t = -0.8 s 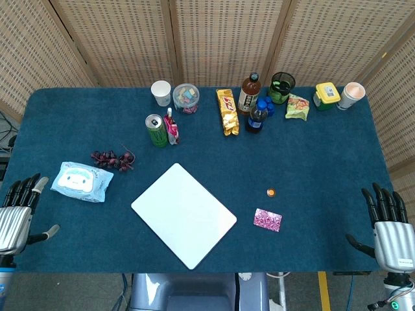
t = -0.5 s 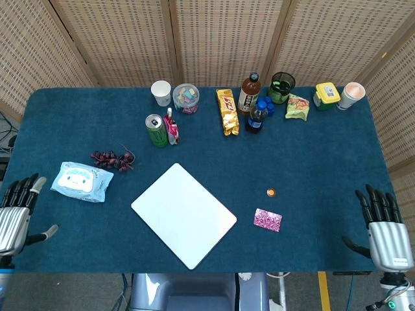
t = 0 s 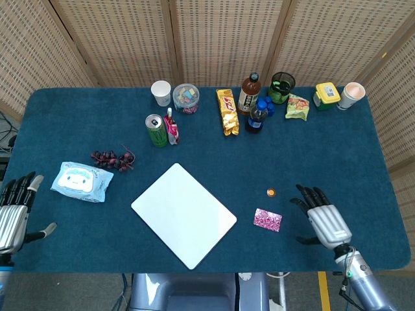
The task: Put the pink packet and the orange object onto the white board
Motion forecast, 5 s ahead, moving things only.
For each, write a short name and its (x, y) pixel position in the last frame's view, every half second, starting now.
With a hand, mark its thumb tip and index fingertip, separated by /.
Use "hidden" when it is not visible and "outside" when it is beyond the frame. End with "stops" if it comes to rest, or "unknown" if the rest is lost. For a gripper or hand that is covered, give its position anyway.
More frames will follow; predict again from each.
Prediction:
pink patterned packet: (268, 220) (268, 220) (268, 220) (267, 221) (256, 218) (225, 219) (201, 220) stops
right robot hand: (297, 238)/(290, 200) (275, 231)/(271, 198) (269, 232)/(265, 202) (269, 233)/(267, 205) (261, 230)/(259, 204) (231, 230)/(223, 196) (219, 225)/(207, 184) (257, 204)/(248, 172) (274, 201)/(270, 177) (274, 200)/(270, 178) (274, 200)/(270, 181)

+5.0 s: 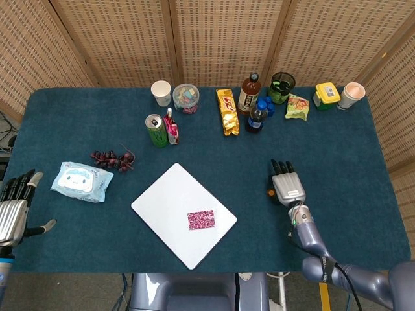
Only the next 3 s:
small round orange object: (271, 192) (271, 192) (270, 192) (261, 195) (231, 205) hidden hidden
right robot hand: (274, 200)/(270, 181) (271, 198)/(268, 183) (270, 198)/(267, 184) (261, 200)/(258, 186) (226, 213)/(219, 195) (202, 224)/(194, 207) (202, 224)/(195, 207)

